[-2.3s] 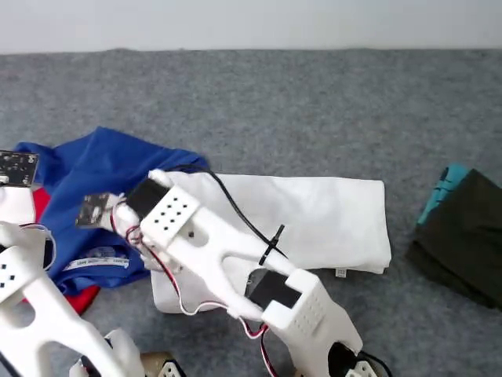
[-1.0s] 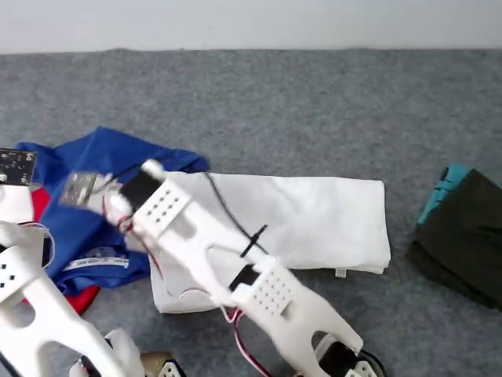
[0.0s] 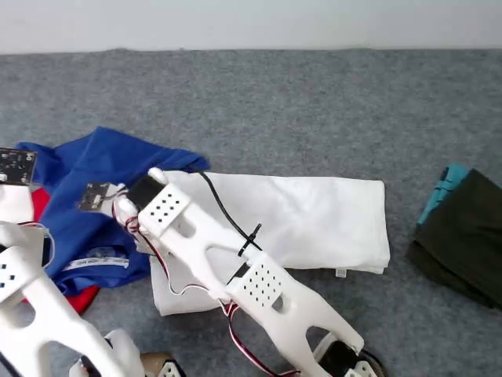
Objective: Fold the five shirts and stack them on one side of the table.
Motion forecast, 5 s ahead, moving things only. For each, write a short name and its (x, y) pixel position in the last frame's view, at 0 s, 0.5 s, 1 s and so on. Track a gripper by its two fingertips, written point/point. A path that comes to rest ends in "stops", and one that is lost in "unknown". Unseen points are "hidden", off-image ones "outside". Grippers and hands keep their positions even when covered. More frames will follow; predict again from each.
right gripper: (166, 248)/(173, 240) (174, 268)/(181, 254) (182, 287)/(190, 269) (191, 306)/(198, 283) (193, 312)/(197, 302) (193, 305)/(196, 298) (195, 272)/(199, 265) (204, 239)/(209, 232) (205, 224)/(211, 218) (204, 216)/(210, 209) (203, 221)/(211, 212)

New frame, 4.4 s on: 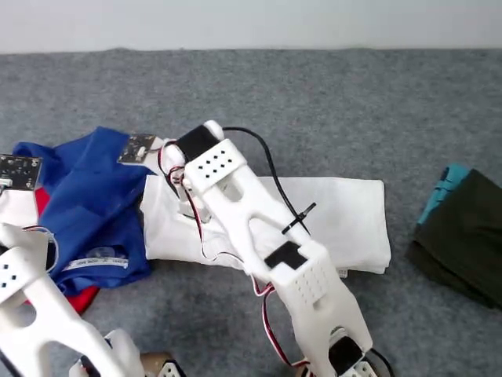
right gripper: (204, 215)/(209, 209) (203, 220)/(211, 211) (202, 225)/(212, 213) (202, 224)/(210, 215) (199, 216)/(206, 208) (215, 214)/(224, 205) (236, 214)/(248, 205) (264, 215)/(280, 206) (322, 221)/(349, 216) (342, 223)/(364, 219) (353, 223)/(366, 221)

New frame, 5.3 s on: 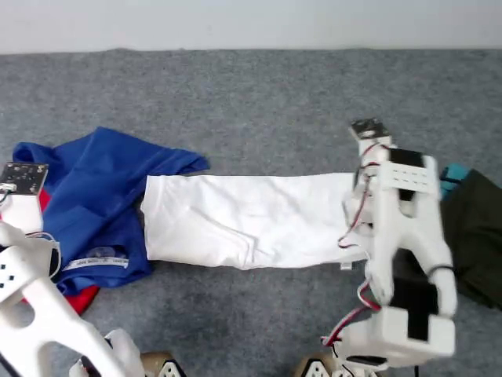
white shirt: (266, 221) (279, 223) (283, 224) (256, 224) (249, 223) stops
left gripper: (49, 267)/(33, 265) (48, 266)/(32, 265) (46, 264)/(30, 264) (39, 259)/(24, 261) (42, 262)/(26, 263) stops
right gripper: (359, 224)/(367, 222) (348, 216)/(355, 214) (323, 212)/(330, 208) (246, 218)/(252, 213) (206, 214)/(212, 209) (221, 212)/(235, 200) (225, 255)/(236, 240) (258, 228)/(270, 215) (279, 206)/(292, 193) (255, 202)/(268, 190) (219, 235)/(230, 221)

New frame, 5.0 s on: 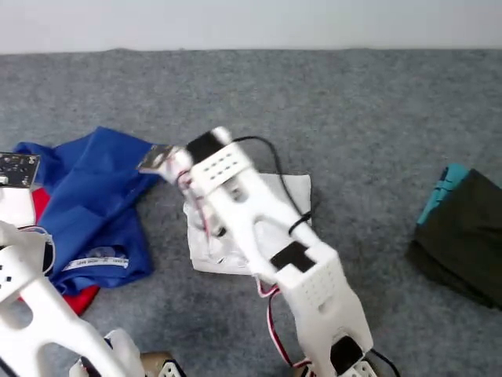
white shirt: (249, 223) (249, 223) (249, 223) (249, 224) (249, 224) (249, 224) (248, 225) (247, 226) (248, 226) (279, 230) (303, 215)
right gripper: (219, 235)/(230, 221) (205, 240)/(216, 225) (217, 251)/(229, 236) (212, 258)/(223, 244) (232, 252)/(248, 240) (269, 237)/(294, 227) (281, 240)/(313, 227) (275, 256)/(315, 236) (275, 257)/(307, 235) (332, 235)/(343, 225) (352, 203)/(357, 191)

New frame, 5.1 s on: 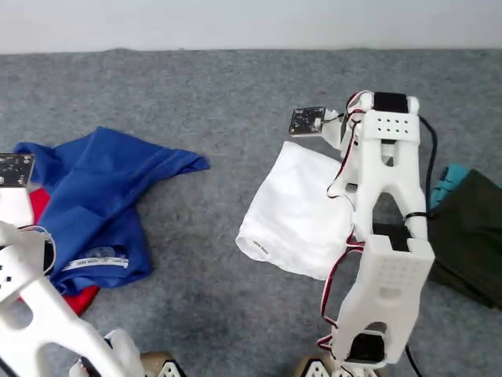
white shirt: (307, 210) (306, 211) (305, 211) (304, 211) (303, 212) (300, 215) (300, 215) (300, 215) (299, 215) (303, 216) (344, 214)
right gripper: (354, 196)/(358, 184) (322, 185)/(340, 170) (277, 196)/(295, 181) (256, 211)/(274, 196) (260, 210)/(278, 195) (252, 215)/(269, 200) (291, 203)/(318, 196) (300, 215)/(338, 213) (311, 216)/(346, 220) (322, 212)/(341, 215) (357, 208)/(365, 209)

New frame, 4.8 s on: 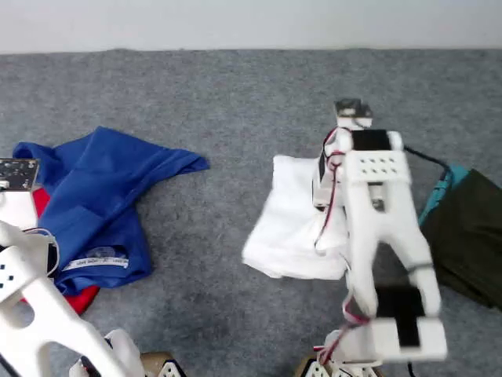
white shirt: (310, 219) (396, 206) (451, 206) (473, 224) (478, 235) stops
left gripper: (48, 263)/(32, 265) (48, 263)/(32, 265) (48, 263)/(32, 265) (48, 264)/(32, 265) (48, 264)/(32, 265) (47, 265)/(32, 265) (47, 266)/(31, 265) (50, 269)/(35, 267) (116, 278)/(85, 266) (139, 271)/(111, 258) (119, 218)/(112, 214)
right gripper: (333, 208)/(341, 208) (394, 209)/(402, 210) (455, 210)/(463, 212) (489, 230)/(496, 234) (480, 246)/(489, 249) (453, 250)/(469, 251) (426, 254)/(450, 253) (412, 260)/(436, 255) (398, 277)/(422, 270) (390, 287)/(416, 281) (388, 287)/(415, 283)

